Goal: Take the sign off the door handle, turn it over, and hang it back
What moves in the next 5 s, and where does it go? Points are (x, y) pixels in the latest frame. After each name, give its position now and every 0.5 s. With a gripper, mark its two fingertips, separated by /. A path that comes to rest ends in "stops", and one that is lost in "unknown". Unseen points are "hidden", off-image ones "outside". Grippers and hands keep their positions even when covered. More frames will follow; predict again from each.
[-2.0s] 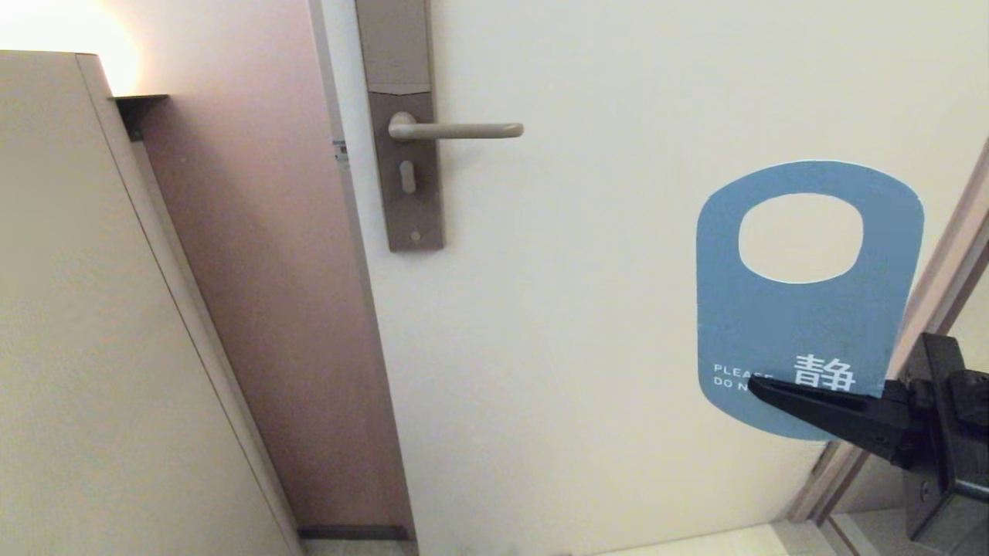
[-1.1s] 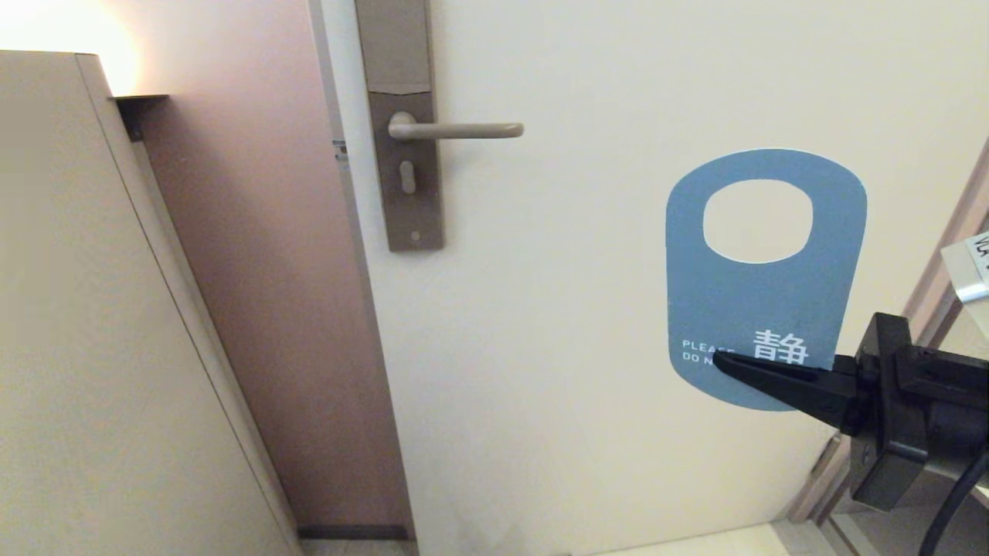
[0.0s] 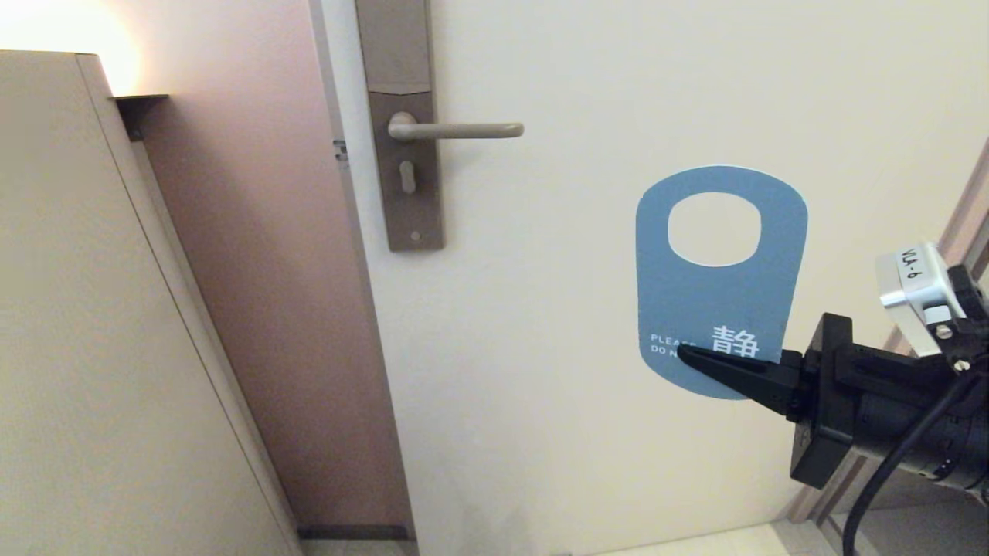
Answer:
blue and white door hanger sign: (719, 281) (693, 252) (649, 208) (602, 181) (578, 176) (567, 156) (559, 154) (545, 153) (533, 161) (513, 168) (494, 170)
robot's right gripper: (681, 345)/(682, 343) (654, 315)/(655, 313) (623, 264)/(624, 262) (591, 234)/(592, 232) (577, 221)/(579, 220) (566, 198)/(567, 197) (559, 196)/(561, 195) (545, 196)/(546, 195) (535, 203)/(537, 203) (514, 212)/(516, 211) (494, 215)/(495, 214)

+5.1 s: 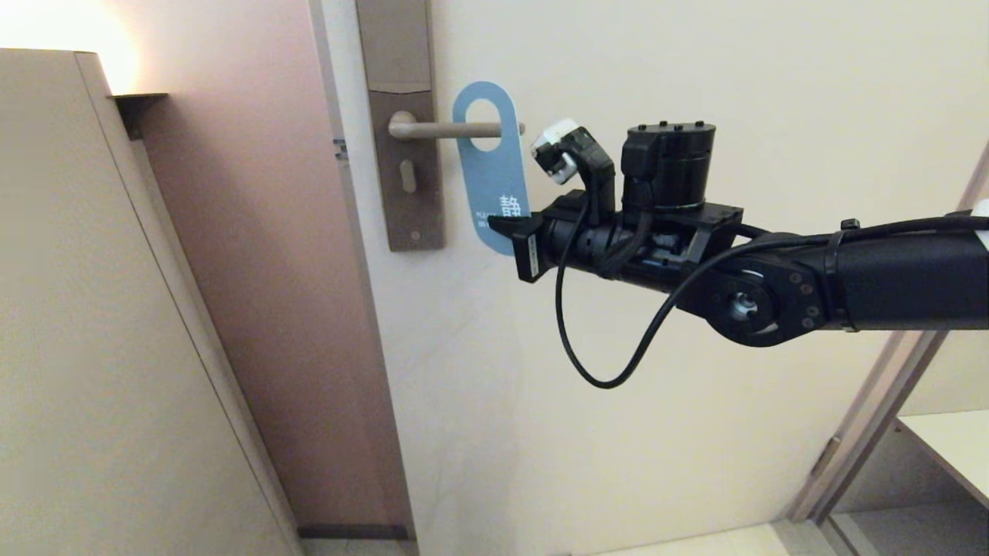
blue and white door hanger sign: (491, 170) (456, 178) (456, 190) (458, 189) (456, 188) (459, 188) (456, 189) (457, 190) (455, 190) (447, 189) (443, 189)
robot's right gripper: (491, 215)/(492, 214) (457, 218)/(458, 217) (445, 228)/(454, 222) (431, 246)/(475, 215) (445, 239)/(502, 201) (483, 231)/(544, 191) (506, 220)/(538, 199) (499, 202)/(501, 201) (472, 193)/(474, 192) (438, 196)/(440, 195) (398, 197)/(400, 196)

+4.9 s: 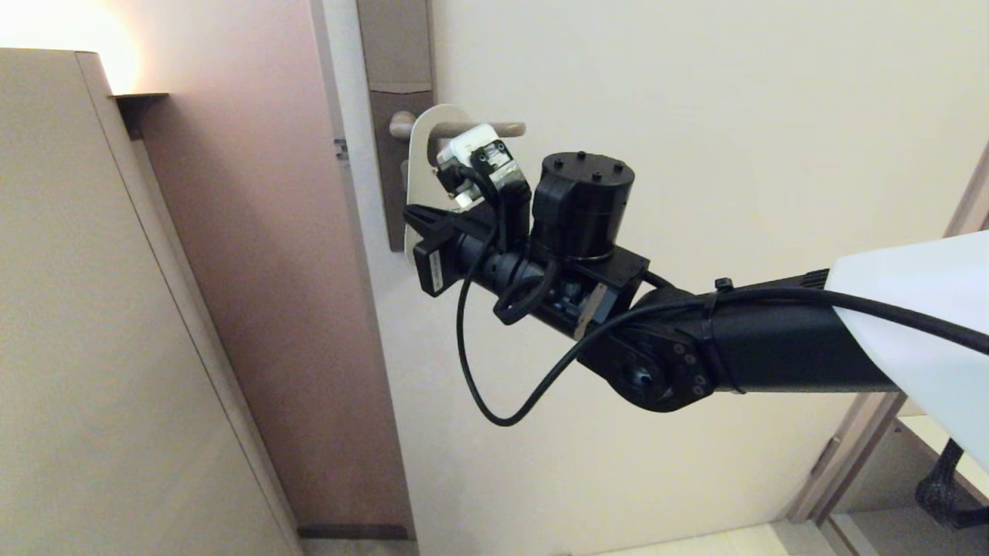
blue and white door hanger sign: (440, 188) (448, 190) (450, 190) (454, 190) (450, 189) (451, 190) (440, 190) (422, 189) (409, 187) stops
robot's right gripper: (407, 205)/(409, 204) (393, 193)/(395, 192) (414, 220)/(416, 219) (487, 213)/(489, 212) (483, 199)/(484, 198) (456, 208)/(457, 207) (441, 216)/(443, 216) (414, 210)/(416, 209) (397, 194)/(399, 193) (402, 208)/(404, 208) (406, 215)/(407, 215)

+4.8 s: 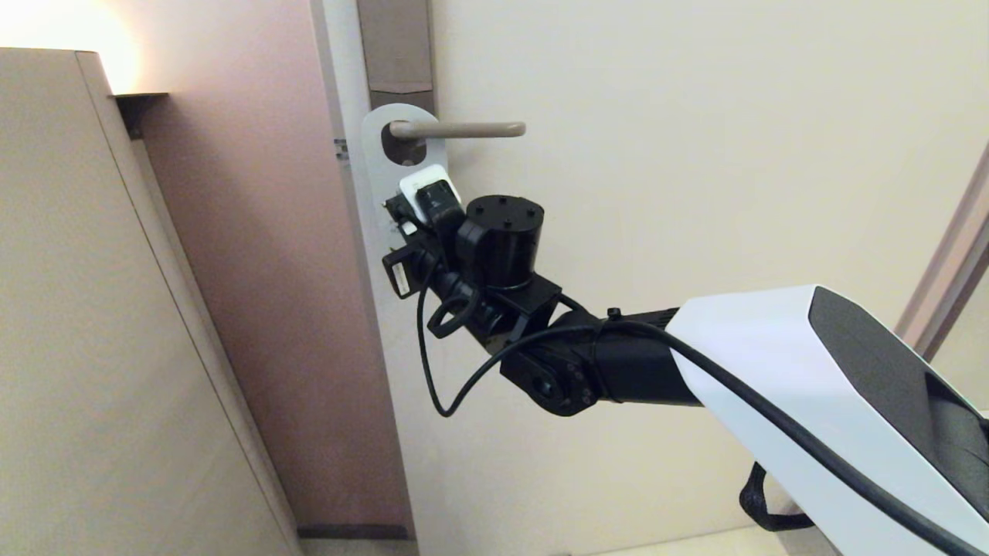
robot's right gripper: (402, 215)/(404, 214) (435, 223)/(436, 222) (615, 197)/(616, 197) (821, 213)/(823, 212) (928, 324)/(930, 324) (978, 458)/(981, 457) (980, 554)/(982, 554) outside outside stops

